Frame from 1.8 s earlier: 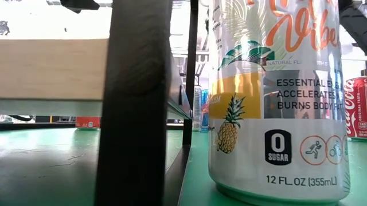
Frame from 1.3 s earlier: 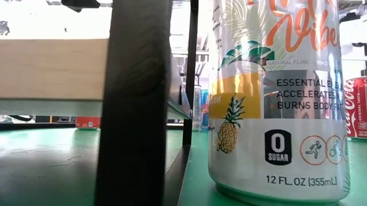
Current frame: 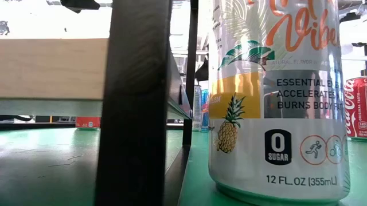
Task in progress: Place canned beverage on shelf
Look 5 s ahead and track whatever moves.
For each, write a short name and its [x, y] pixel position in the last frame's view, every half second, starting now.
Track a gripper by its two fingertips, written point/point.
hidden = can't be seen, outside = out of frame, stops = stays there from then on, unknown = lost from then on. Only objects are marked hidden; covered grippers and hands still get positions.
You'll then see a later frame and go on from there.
silver slim beverage can: [194, 108] [194, 108] [194, 108] [194, 108] [194, 108] [194, 108] [194, 109] [194, 109] [194, 109] [178, 50] hidden
right gripper: [198, 79]/[225, 80] [196, 81]/[222, 82] [194, 83]/[220, 83] [189, 88]/[213, 88] [186, 94]/[208, 94] [186, 96]/[206, 96] [186, 97]/[204, 97] [186, 98]/[203, 98] [186, 98]/[202, 98] [174, 33]/[192, 39] outside

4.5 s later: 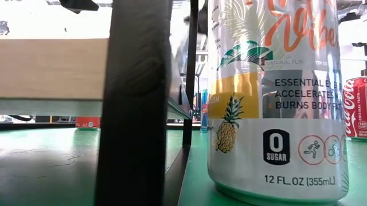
silver slim beverage can: [178, 50] hidden hidden hidden hidden [50, 0] [51, 7] [52, 11] [52, 13] stops

